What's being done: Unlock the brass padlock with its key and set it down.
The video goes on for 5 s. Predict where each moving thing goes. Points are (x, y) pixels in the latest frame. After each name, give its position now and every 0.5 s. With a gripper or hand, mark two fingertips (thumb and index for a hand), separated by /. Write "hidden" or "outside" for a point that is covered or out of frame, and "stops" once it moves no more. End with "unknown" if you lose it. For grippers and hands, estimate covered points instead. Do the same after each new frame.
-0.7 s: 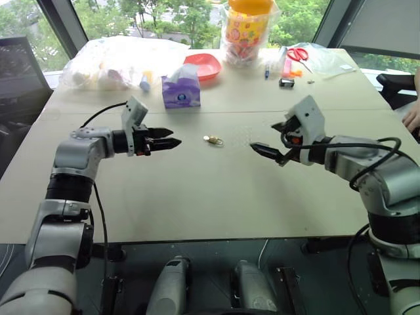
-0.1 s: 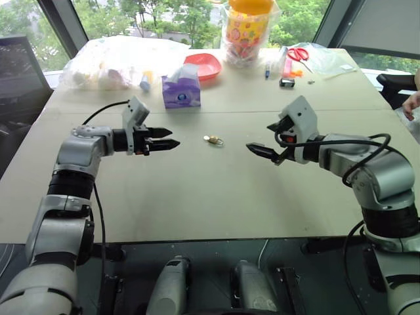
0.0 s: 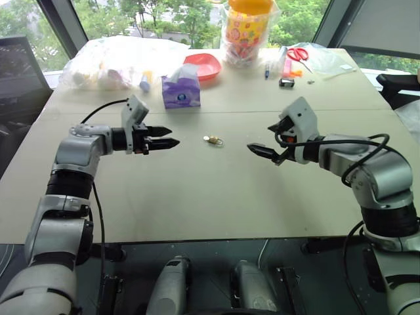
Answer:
brass padlock with key: (214, 140) (210, 140) (205, 141) (203, 136) (202, 100) (207, 97) (208, 94) (211, 94) (211, 96) (209, 99) (210, 100)
left gripper: (180, 142)/(172, 131) (163, 131)/(156, 118) (158, 134)/(151, 120) (161, 138)/(154, 126) (180, 114)/(175, 107) (193, 104)/(189, 101) (198, 98)/(195, 97) (204, 99)/(200, 96) (207, 103)/(203, 99) (203, 108)/(200, 104) (203, 104)/(200, 97)
right gripper: (247, 146)/(267, 128) (222, 146)/(236, 127) (205, 145)/(213, 131) (198, 138)/(201, 130) (201, 104)/(201, 95) (206, 102)/(207, 91) (207, 100)/(208, 88) (211, 100)/(212, 88) (210, 102)/(212, 90) (207, 106)/(209, 93) (209, 107)/(209, 94)

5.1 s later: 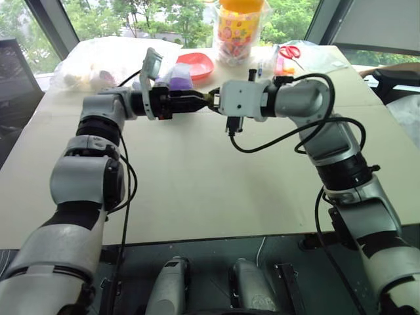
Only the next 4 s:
brass padlock with key: (209, 100) (208, 100) (207, 100) (207, 101) (213, 97) (214, 97) (212, 92) (223, 131) (233, 164)
left gripper: (209, 103)/(205, 96) (211, 98)/(209, 97) (210, 100)/(208, 98) (210, 101)/(208, 99) (216, 96)/(214, 93) (217, 96)/(215, 93) (214, 89)/(213, 86) (227, 126)/(225, 126) (237, 154)/(234, 157)
right gripper: (208, 106)/(209, 93) (206, 106)/(207, 92) (206, 116)/(210, 78) (220, 101)/(223, 89) (223, 96)/(226, 95) (220, 103)/(223, 101) (228, 135)/(232, 132) (237, 154)/(250, 138) (241, 163)/(262, 136)
human hand: (364, 78)/(359, 74) (366, 78)/(360, 76) (366, 79)/(362, 77) (369, 79)/(363, 76) (384, 74)/(367, 75) (388, 82)/(376, 81) (390, 86)/(380, 84) (388, 86)/(379, 84) (386, 86)/(377, 83)

